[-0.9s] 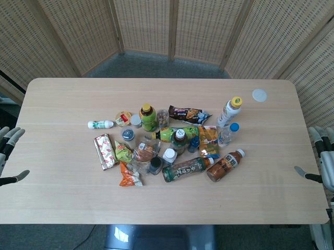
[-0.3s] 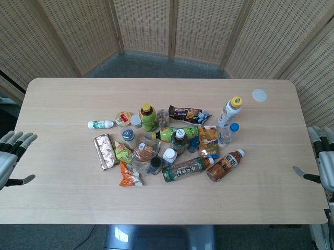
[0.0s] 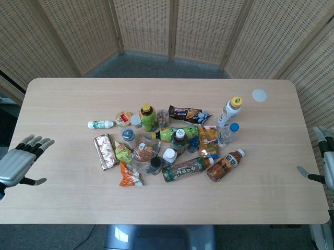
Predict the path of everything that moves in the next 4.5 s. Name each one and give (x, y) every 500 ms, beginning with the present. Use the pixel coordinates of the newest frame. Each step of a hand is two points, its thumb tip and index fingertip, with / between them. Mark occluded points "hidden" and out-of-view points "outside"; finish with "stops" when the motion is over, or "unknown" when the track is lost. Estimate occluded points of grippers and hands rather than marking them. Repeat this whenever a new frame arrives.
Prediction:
silver and red snack packet: (106, 152) (106, 152) (106, 152) (104, 154) (98, 162) (98, 162) (98, 162) (98, 162) (97, 163) (91, 168)
left robot hand: (46, 179)/(54, 141) (76, 175)/(87, 142) (94, 167)/(105, 137) (95, 171)/(105, 143) (78, 185)/(89, 155) (75, 185)/(86, 154) (87, 178)/(99, 149) (88, 176)/(103, 151) (88, 176)/(101, 155) (86, 173)/(95, 158)
right robot hand: (297, 167)/(314, 128) (309, 169)/(330, 131) (320, 171)/(333, 133) (323, 172)/(333, 135) (321, 172)/(333, 134) (318, 171)/(333, 134) (328, 174)/(333, 137) (327, 172)/(333, 135) (329, 174)/(333, 136) (330, 174)/(333, 137)

